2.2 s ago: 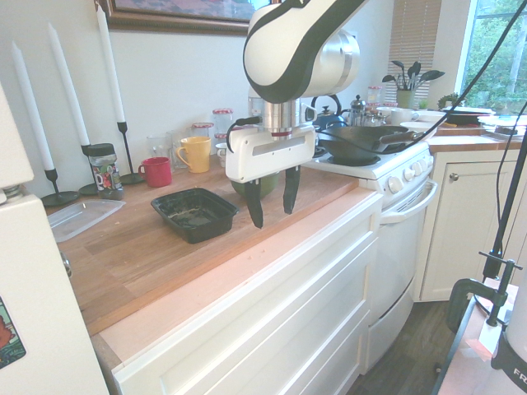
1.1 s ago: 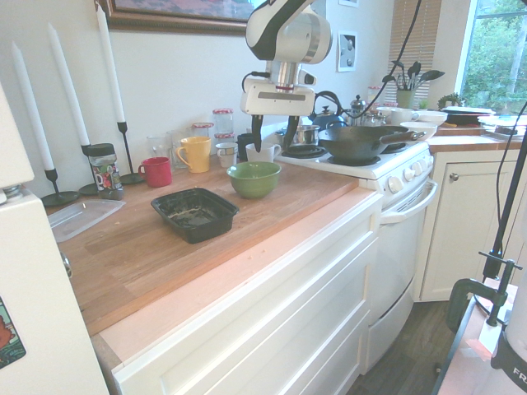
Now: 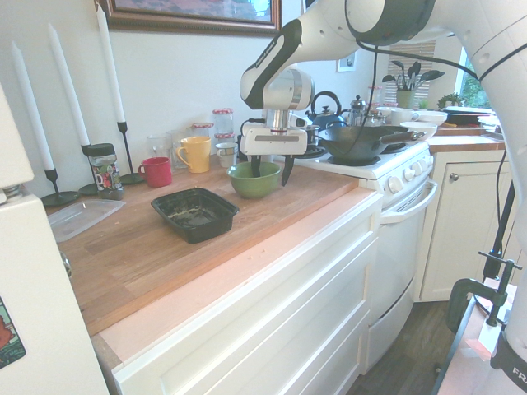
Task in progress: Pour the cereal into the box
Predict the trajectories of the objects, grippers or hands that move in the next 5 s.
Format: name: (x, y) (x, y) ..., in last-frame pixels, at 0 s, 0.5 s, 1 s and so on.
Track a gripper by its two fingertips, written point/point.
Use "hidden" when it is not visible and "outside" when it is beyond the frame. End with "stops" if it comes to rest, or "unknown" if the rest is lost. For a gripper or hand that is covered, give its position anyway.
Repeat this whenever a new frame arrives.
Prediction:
green bowl: (254, 179) (251, 180) (245, 181) (237, 180) (226, 170) (213, 155) (203, 144) (199, 144) (194, 149) (188, 152) (190, 157)
cereal: hidden hidden hidden hidden hidden hidden hidden (199, 158) (197, 161) (192, 164) (196, 169)
robot gripper: (257, 185)/(283, 186) (257, 183)/(276, 183) (257, 178)/(269, 178) (254, 174)/(263, 174) (244, 164)/(252, 164) (231, 148)/(239, 148) (222, 138)/(229, 136) (218, 137)/(224, 133) (210, 135)/(214, 131) (201, 133)/(205, 129) (202, 139)/(206, 134)

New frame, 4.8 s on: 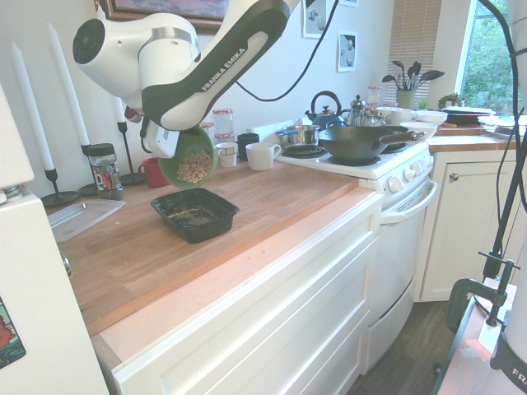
green bowl: (189, 156) (191, 159) (184, 157) (186, 154) (190, 153) (186, 148) (183, 143) (199, 135) (220, 144) (237, 162) (247, 174)
cereal: (194, 167) (198, 171) (188, 187) (188, 209) (192, 216) stops
robot gripper: (200, 137)/(204, 133) (204, 141)/(207, 136) (198, 136)/(201, 131) (200, 133)/(202, 128) (202, 131)/(204, 126) (198, 126)/(201, 121) (198, 122)/(202, 118) (217, 128)/(223, 125) (237, 136)/(245, 136) (253, 155)/(262, 156) (263, 168)/(271, 169)

